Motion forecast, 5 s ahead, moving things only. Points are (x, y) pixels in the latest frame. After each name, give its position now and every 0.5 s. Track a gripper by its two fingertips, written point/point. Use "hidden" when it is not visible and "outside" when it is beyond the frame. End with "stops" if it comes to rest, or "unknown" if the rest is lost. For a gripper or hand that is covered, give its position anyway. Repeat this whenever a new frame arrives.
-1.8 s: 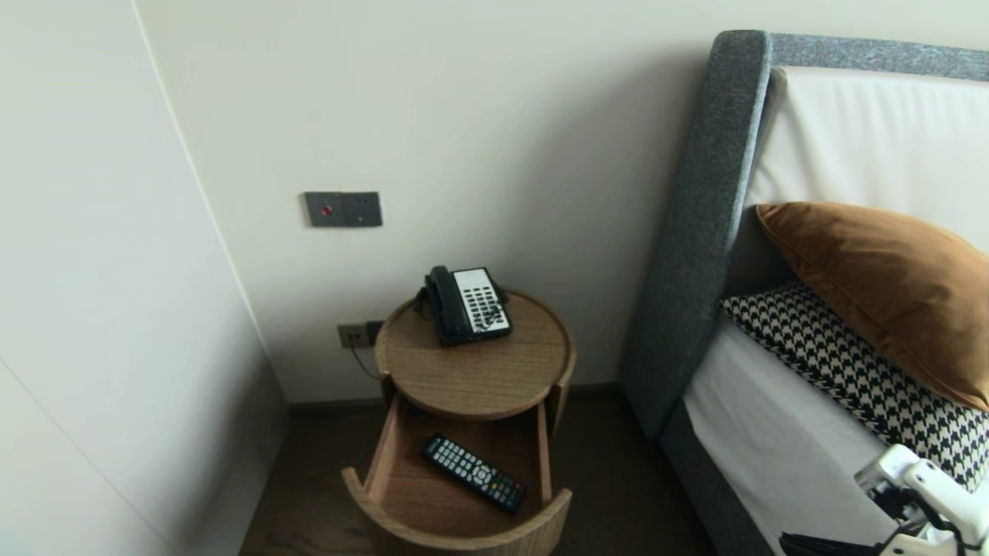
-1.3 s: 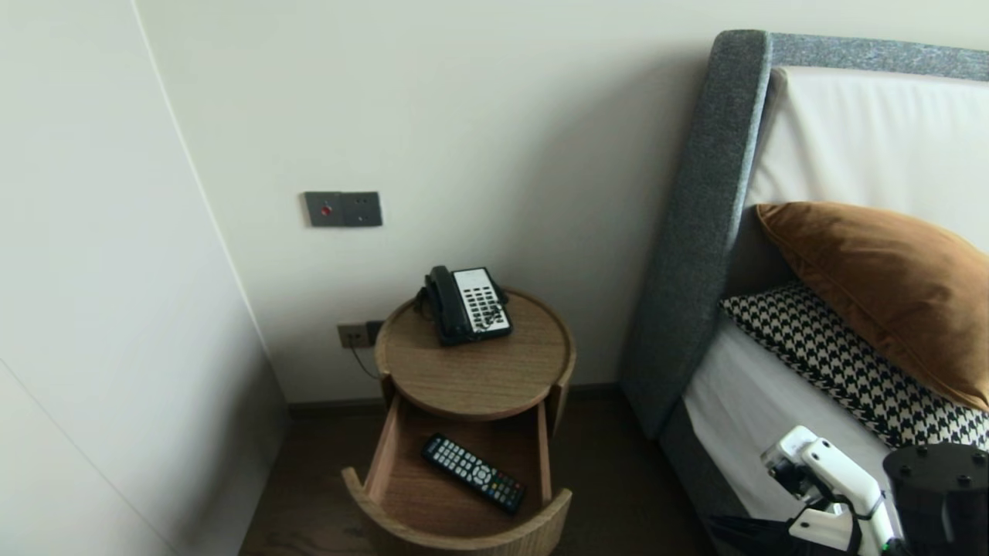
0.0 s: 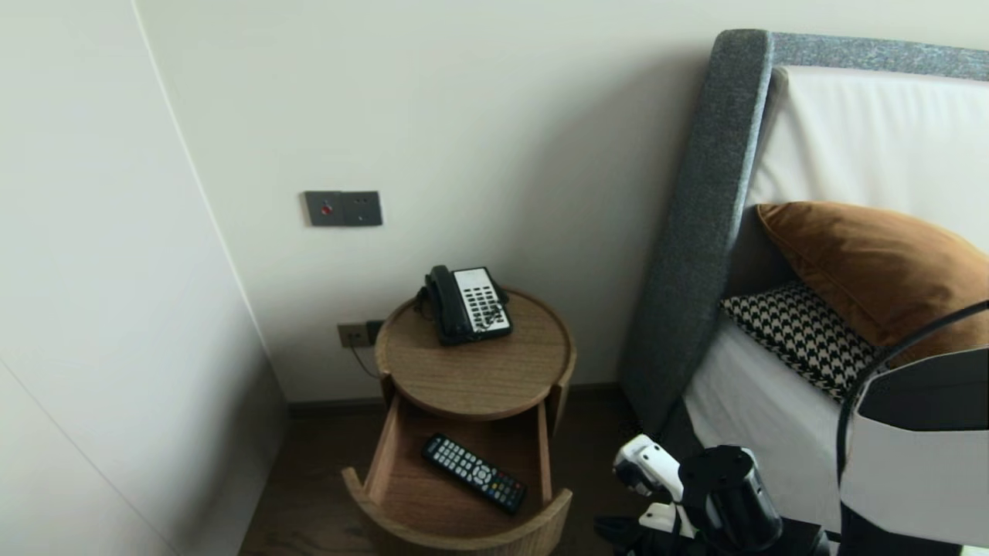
curved wooden drawer: (460, 482) (460, 482) (460, 482) (463, 459) (466, 437) (468, 422) (469, 412) (470, 404) stops
black remote control: (474, 473) (474, 473) (474, 473) (477, 449) (480, 425) hidden hidden hidden hidden hidden hidden
robot's right gripper: (593, 531)/(595, 530) (572, 533)/(574, 531) (559, 523)/(561, 521) (547, 501)/(549, 499) (538, 465)/(539, 464) (541, 439)/(542, 439) (543, 424)/(545, 423) (543, 414)/(545, 413) (544, 406)/(545, 405) (545, 406)/(546, 405) (569, 409)/(570, 408)

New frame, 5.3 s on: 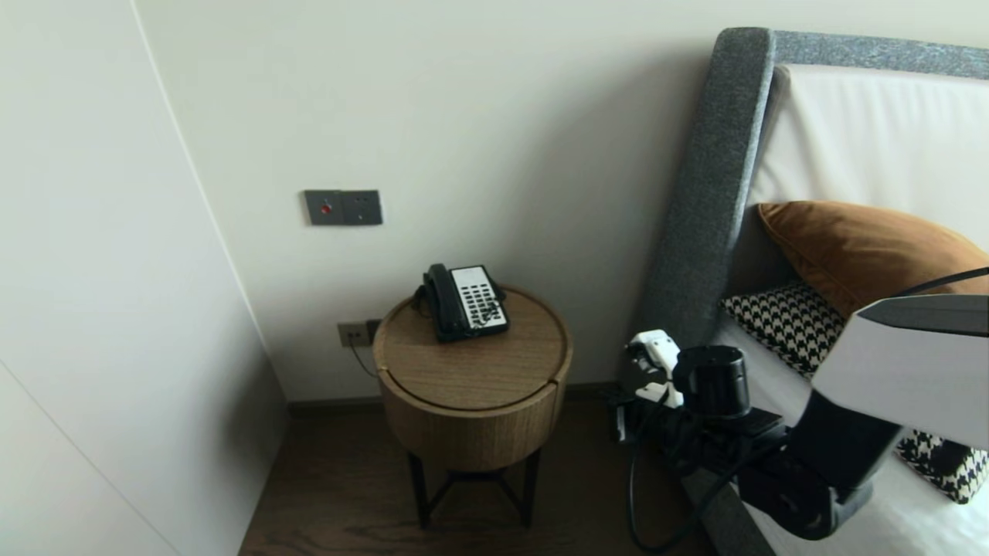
robot's right gripper: (598, 399)/(600, 398) (704, 401)/(706, 401) (816, 489)/(818, 489) outside outside outside stops

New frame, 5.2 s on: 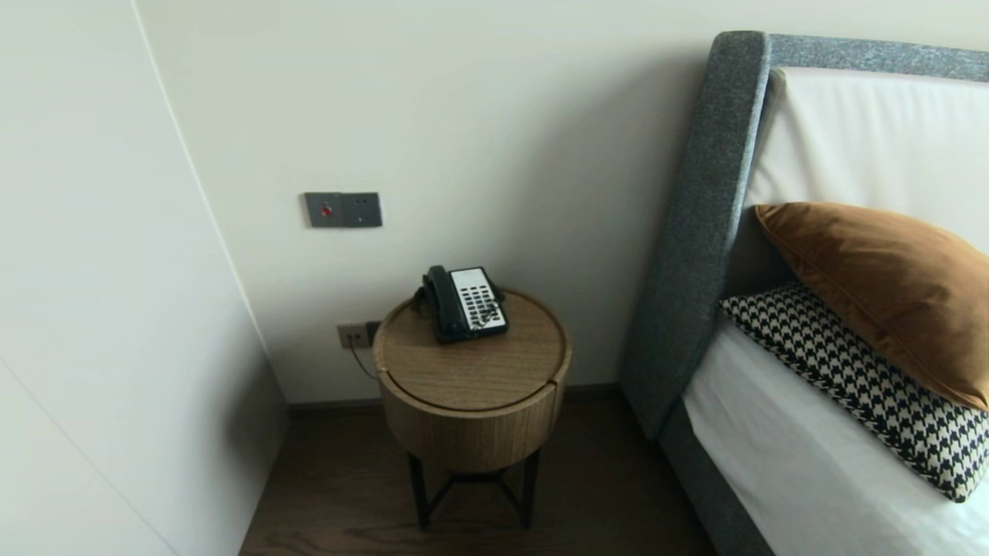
robot's left gripper: outside outside outside outside outside outside outside outside outside (113, 257)/(114, 257) (232, 253)/(233, 253)

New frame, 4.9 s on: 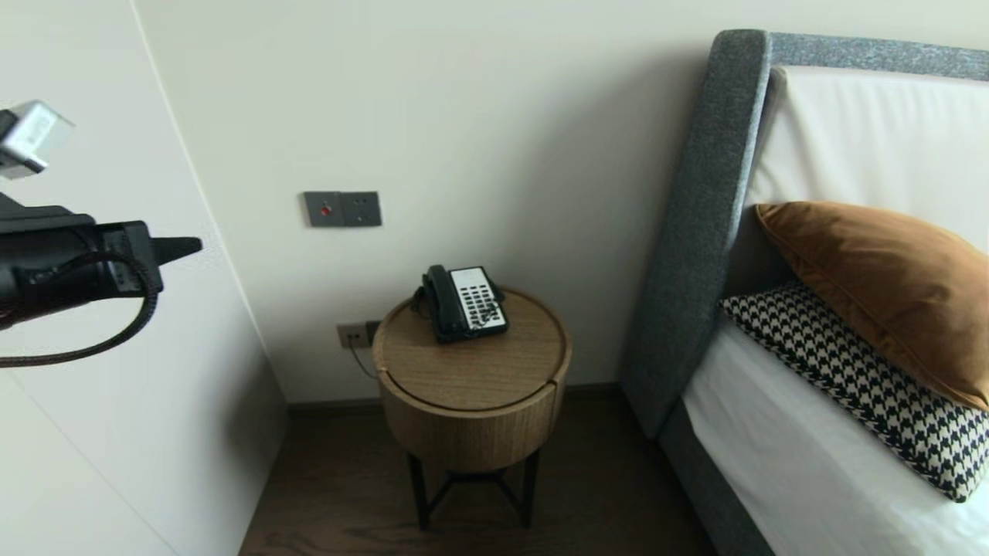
robot's left gripper: (206, 250)/(208, 250) (286, 278)/(288, 278) (346, 294)/(348, 294) (399, 312)/(400, 312) (424, 334)/(425, 334) (427, 351)/(428, 352) (426, 362)/(427, 362) (427, 373)/(428, 373) (421, 390)/(422, 390) (417, 405)/(418, 405) (415, 421)/(416, 421)

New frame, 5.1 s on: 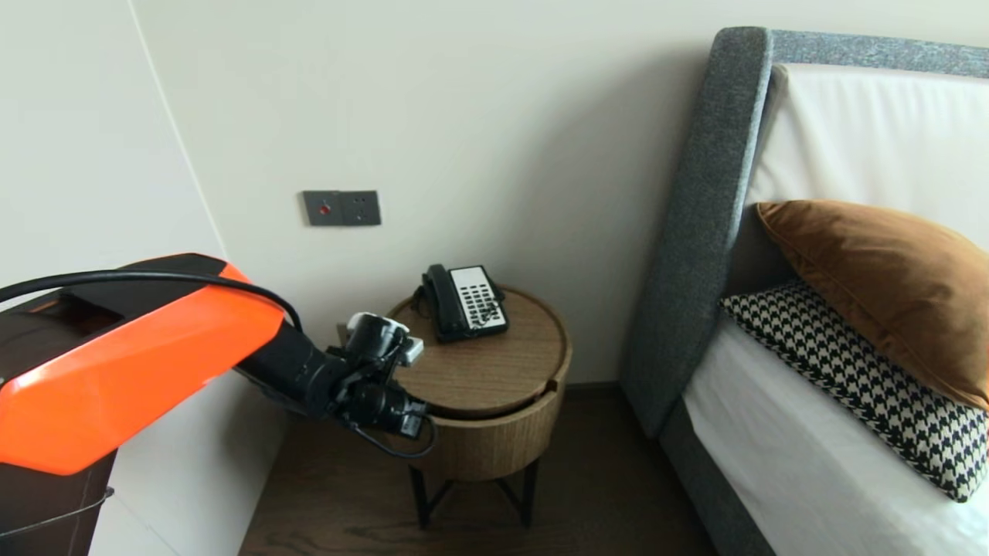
curved wooden drawer: (471, 405) (471, 405) (471, 405) (468, 423) (465, 449) (462, 467) (460, 481) (459, 490) stops
black remote control: hidden hidden hidden (477, 425) (477, 435) (475, 455) (474, 472) (473, 482) stops
robot's left gripper: (416, 421)/(417, 422) (423, 400)/(424, 400) (425, 405)/(426, 406) (419, 429)/(420, 430) (421, 458)/(422, 458) (425, 493)/(426, 493) (425, 524)/(426, 524) (425, 547)/(426, 548) (414, 515)/(415, 516) (394, 398)/(395, 398) (365, 353)/(366, 354)

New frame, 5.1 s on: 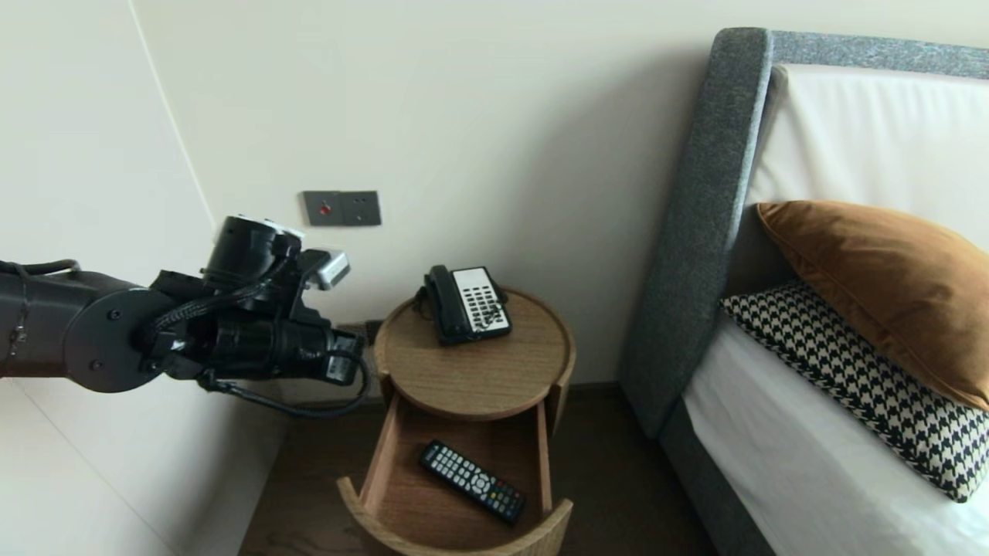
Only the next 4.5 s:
robot's left gripper: (361, 357)/(362, 357) (336, 377)/(337, 378) (344, 425)/(345, 425) (342, 435)/(343, 436) (332, 420)/(333, 420) (333, 405)/(355, 439) (390, 378)/(407, 431) (421, 386)/(424, 449) (433, 393)/(428, 458) (444, 397)/(435, 462)

